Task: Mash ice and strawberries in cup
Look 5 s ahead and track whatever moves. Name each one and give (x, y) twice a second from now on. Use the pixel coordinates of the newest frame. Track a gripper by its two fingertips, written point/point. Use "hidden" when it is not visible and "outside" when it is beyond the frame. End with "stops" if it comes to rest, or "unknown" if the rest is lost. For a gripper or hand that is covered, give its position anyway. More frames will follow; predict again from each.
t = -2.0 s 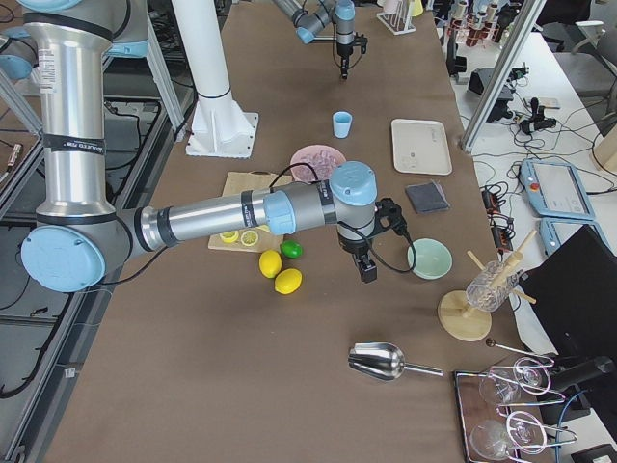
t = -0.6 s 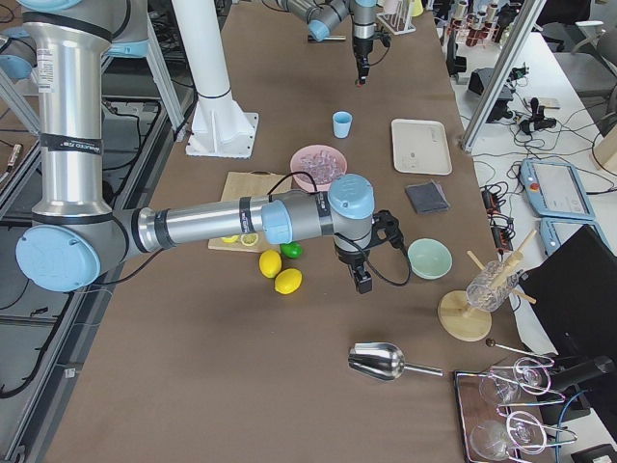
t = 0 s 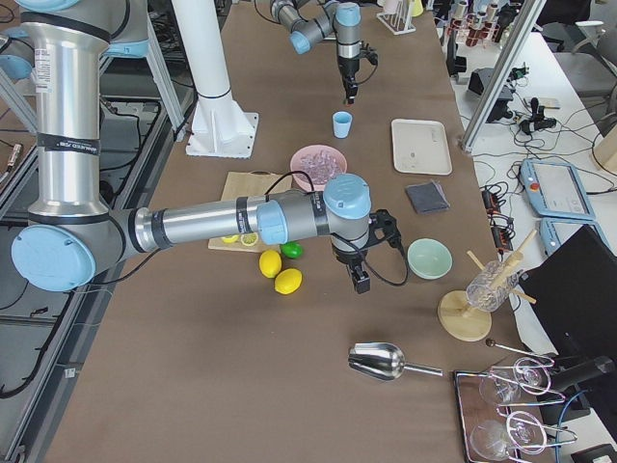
robot's left gripper: (346, 103)/(348, 106) (341, 112)/(343, 116) (342, 101)/(347, 111) (350, 71)/(353, 81) (356, 42)/(357, 51) (348, 26)/(348, 35) (337, 28)/(338, 36) (333, 31)/(335, 38) (330, 35)/(332, 42) (328, 38)/(329, 43) (327, 41)/(327, 45)

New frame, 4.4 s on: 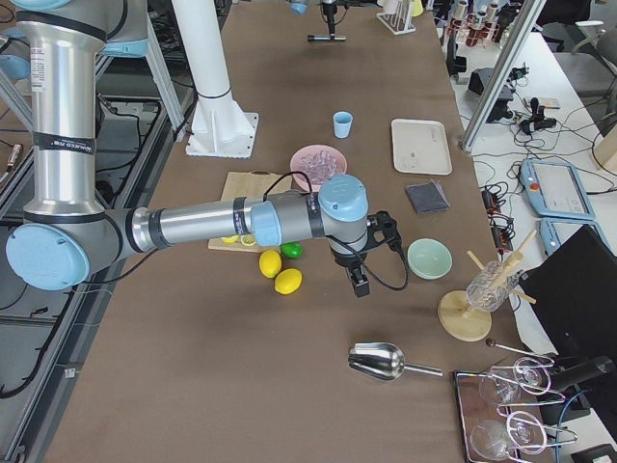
steel muddler with black tip: (327, 39) (329, 38) (331, 38) (342, 38) (365, 40) (385, 44) (377, 62) (370, 73) (364, 81) (359, 89) (358, 94)
robot's left gripper: (328, 37)/(329, 42) (327, 41)/(328, 45) (328, 43)/(328, 45) (341, 35)/(340, 37) (370, 30)/(369, 30) (388, 48)/(387, 49) (380, 66)/(379, 66) (368, 76)/(365, 77) (360, 80)/(355, 81) (362, 88)/(357, 89) (365, 89)/(361, 89)

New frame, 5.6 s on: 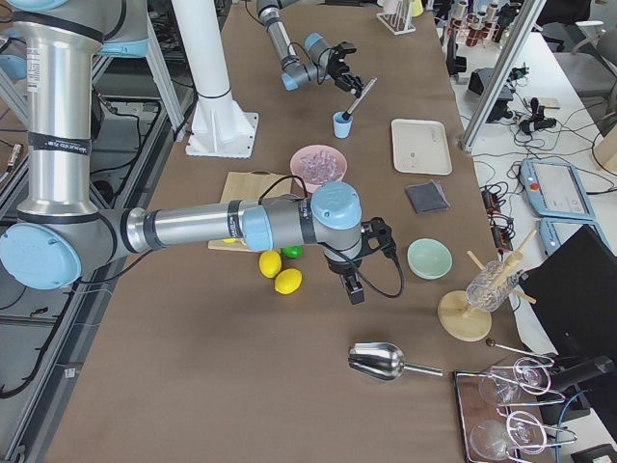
steel muddler with black tip: (358, 100) (357, 100) (357, 100) (363, 93) (371, 83) (372, 58) (355, 43) (342, 36) (336, 38) (331, 40) (329, 41)
robot's left gripper: (362, 97)/(358, 98) (362, 94)/(357, 95) (363, 94)/(358, 94) (359, 100)/(355, 101) (374, 83)/(371, 83) (377, 60)/(375, 59) (362, 40)/(362, 39) (336, 40)/(336, 41) (327, 39)/(327, 41) (331, 38)/(331, 42) (337, 31)/(337, 36)
robot's right gripper: (341, 265)/(355, 297) (342, 266)/(355, 298) (342, 265)/(355, 297) (342, 267)/(355, 299) (342, 267)/(355, 299) (342, 267)/(355, 299) (337, 269)/(350, 301) (334, 273)/(345, 306) (333, 274)/(345, 306) (333, 274)/(344, 307) (329, 277)/(341, 310)

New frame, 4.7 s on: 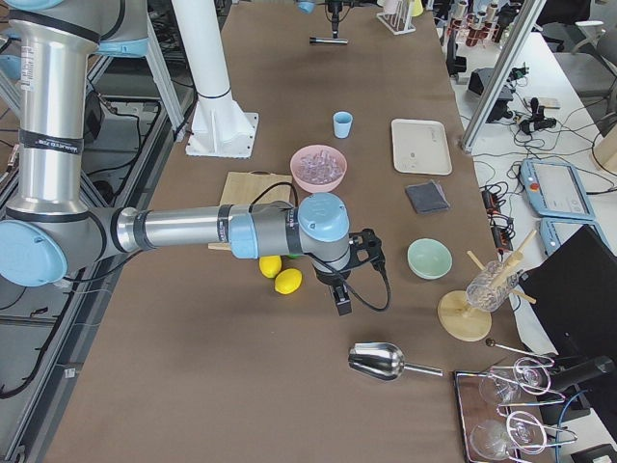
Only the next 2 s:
robot's left gripper: (333, 36)/(332, 41) (342, 23)/(342, 27) (348, 3)/(349, 6) outside outside

